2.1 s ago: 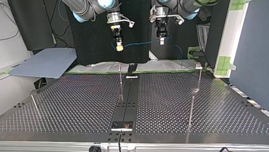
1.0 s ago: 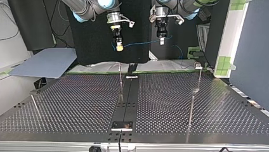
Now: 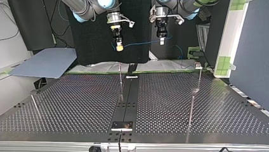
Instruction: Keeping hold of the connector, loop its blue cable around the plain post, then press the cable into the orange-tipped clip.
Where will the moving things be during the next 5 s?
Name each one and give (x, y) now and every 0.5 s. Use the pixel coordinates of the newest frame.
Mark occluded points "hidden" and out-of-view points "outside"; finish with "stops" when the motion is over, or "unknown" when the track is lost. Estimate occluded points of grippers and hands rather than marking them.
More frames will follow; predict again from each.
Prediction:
robot's right gripper: (120, 48) (120, 48) (120, 48) (120, 48) (120, 48) (120, 48) (120, 48) (120, 48) (119, 47) (120, 39) (118, 39)

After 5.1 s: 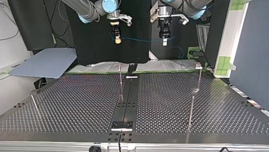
blue cable with connector: (152, 41) (154, 52) (158, 62) (163, 72) (167, 83) (172, 93) (177, 102) (182, 107) (179, 104) (175, 102) (171, 99)
robot's left gripper: (165, 45) (171, 54) (178, 63) (194, 73) (210, 89) (217, 108) (221, 112) (227, 114) (215, 113) (208, 109) (199, 105)
robot's right gripper: (118, 40) (121, 52) (121, 64) (119, 76) (118, 85) (124, 93) (126, 104) (131, 107) (134, 97) (133, 87) (136, 76)

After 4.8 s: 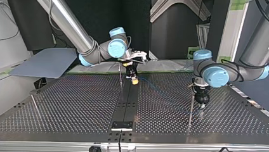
blue cable with connector: (172, 100) (170, 96) (169, 92) (168, 91) (166, 90) (163, 88) (162, 87) (161, 85) (161, 83) stops
robot's left gripper: (202, 107) (198, 104) (199, 104) (199, 104) (198, 104) (197, 104) stops
robot's right gripper: (135, 79) (138, 72) (136, 63) (132, 59) (126, 54) (120, 47) (117, 40) (115, 41) (113, 40) (112, 47) (108, 53)

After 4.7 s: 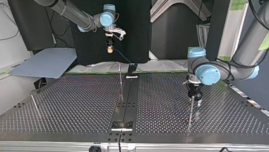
robot's left gripper: (196, 103) (196, 103) (196, 103) (196, 103) (195, 102) (202, 98) (202, 95) (198, 92) (196, 89) (199, 85) (207, 90)
robot's right gripper: (111, 50) (106, 55) (105, 56) (106, 52) (106, 50) stops

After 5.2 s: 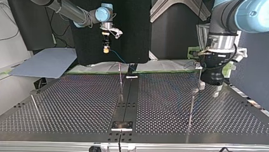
robot's left gripper: (210, 92) (206, 95) (189, 95) (187, 88) (190, 87) (201, 84) (208, 83) (202, 87) (186, 93) (175, 89) (172, 91)

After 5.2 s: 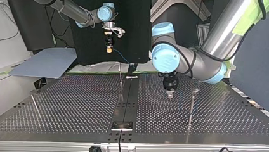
robot's left gripper: (172, 93) (172, 90) (172, 88) (178, 90) (176, 88) (169, 84) (166, 82) (162, 81) (156, 80) (150, 74) (141, 69)

